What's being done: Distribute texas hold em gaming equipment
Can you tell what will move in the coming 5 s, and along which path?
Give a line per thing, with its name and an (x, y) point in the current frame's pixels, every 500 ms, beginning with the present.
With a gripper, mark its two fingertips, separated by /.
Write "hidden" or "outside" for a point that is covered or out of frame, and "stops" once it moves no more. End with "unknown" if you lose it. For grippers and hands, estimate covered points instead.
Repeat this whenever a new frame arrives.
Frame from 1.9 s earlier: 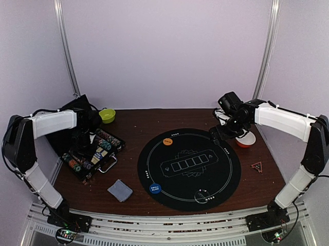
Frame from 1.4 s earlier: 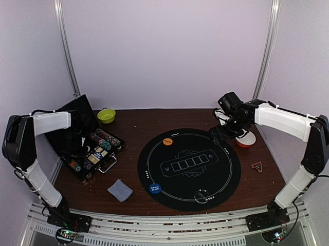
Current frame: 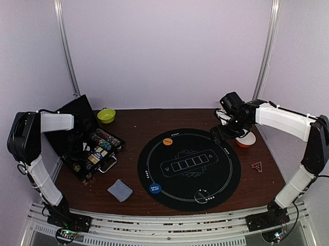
green and red poker chip stack: (72, 162) (72, 162) (72, 162) (72, 162) (75, 152) (96, 126) (143, 150) (144, 163) (144, 175) hidden hidden
left gripper: (70, 161)/(78, 166) (70, 160)/(77, 166) (70, 160)/(77, 165) (70, 160)/(76, 165) (73, 150)/(78, 154) (94, 127)/(99, 125) (140, 152)/(145, 148) (141, 165)/(145, 161) (142, 177)/(146, 172) stops
right gripper: (213, 138)/(218, 144) (213, 138)/(219, 144) (214, 138)/(219, 144) (214, 138)/(220, 143) (214, 137)/(219, 142) (208, 135)/(215, 140) (184, 143)/(194, 149) (164, 158)/(172, 164) (146, 172)/(153, 178) (144, 173)/(150, 180) (142, 173)/(147, 180)

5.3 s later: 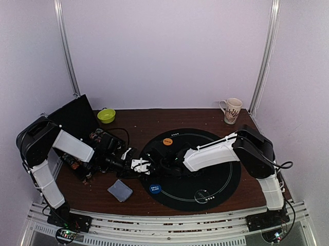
left gripper: (141, 177)/(144, 171) (140, 176)/(144, 170) (136, 174)/(140, 167) (129, 168)/(133, 163) (124, 166)/(128, 160) (120, 163)/(124, 158) (117, 160)/(121, 155) (114, 154)/(120, 150) stops
right gripper: (142, 173)/(147, 180) (142, 172)/(147, 179) (140, 171)/(146, 178) (138, 171)/(145, 176) (136, 172)/(145, 176) (137, 172)/(146, 176) (138, 172)/(147, 176) (137, 172)/(146, 176) (136, 172)/(145, 176) stops

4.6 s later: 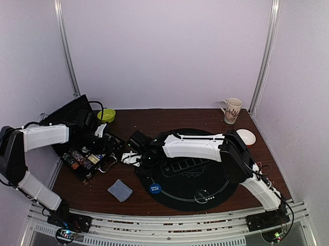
left gripper: (114, 153)/(119, 149) (114, 152)/(120, 148) (114, 152)/(120, 148) (111, 147)/(117, 143) (100, 134)/(106, 132) (99, 143)/(105, 144) (101, 144)/(107, 146) stops
right gripper: (135, 172)/(145, 176) (133, 173)/(144, 177) (131, 174)/(143, 178) (130, 168)/(143, 173) (138, 147)/(151, 152) (163, 145)/(176, 151) stops

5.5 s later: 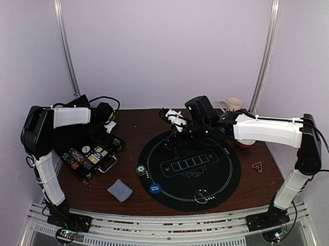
blue-green poker chips: (105, 145) (106, 145) (109, 137) (111, 125) (126, 127) (145, 134) (149, 135) (151, 135) (154, 139) hidden hidden
left gripper: (102, 145)/(108, 148) (103, 145)/(109, 148) (106, 137)/(111, 138) (109, 127)/(114, 124) (124, 130)/(128, 125) (143, 136)/(146, 131) (148, 137)/(150, 132) (149, 137)/(152, 132) (152, 144)/(155, 138) (153, 151)/(156, 146) (153, 153)/(156, 147)
right gripper: (164, 146)/(177, 152) (163, 146)/(176, 152) (163, 143)/(175, 150) (163, 140)/(174, 146) (157, 139)/(169, 146) (149, 140)/(162, 146) (148, 140)/(161, 146) (149, 140)/(162, 145) (153, 144)/(164, 148) (154, 151)/(164, 155) (155, 152)/(164, 156)

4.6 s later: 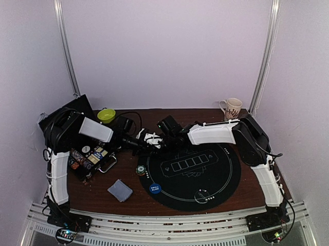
left gripper: (153, 153)/(156, 147) (153, 152)/(156, 147) (153, 152)/(156, 147) (148, 151)/(151, 146) (143, 151)/(146, 145) (143, 150)/(146, 144) (142, 149)/(145, 143) (142, 148)/(145, 143) (142, 148)/(145, 143) (143, 149)/(146, 145) (146, 153)/(150, 148)
right gripper: (155, 152)/(164, 156) (155, 152)/(164, 156) (155, 152)/(164, 156) (156, 152)/(166, 156) (156, 152)/(166, 155) (153, 149)/(165, 153) (151, 147)/(163, 150) (152, 145)/(164, 149) (165, 137)/(175, 141) (177, 132)/(185, 137) (177, 148)/(186, 154)

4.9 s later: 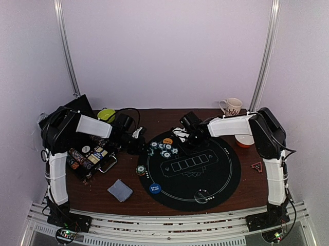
left gripper: (144, 154)/(149, 149) (150, 150)/(154, 145) (150, 146)/(154, 142) (142, 137)/(145, 133) (129, 130)/(132, 126) (120, 129)/(124, 125) (111, 129)/(121, 124) (108, 149)/(125, 143) (110, 168)/(128, 159) (112, 187)/(130, 174) (106, 196)/(134, 191)
right gripper: (180, 149)/(188, 154) (171, 146)/(179, 152) (167, 144)/(176, 151) (169, 145)/(177, 152) (163, 152)/(172, 159) (161, 144)/(170, 151) (170, 118)/(182, 129) (193, 119)/(206, 132) (194, 127)/(205, 138) (194, 135)/(205, 145) (193, 135)/(206, 145)

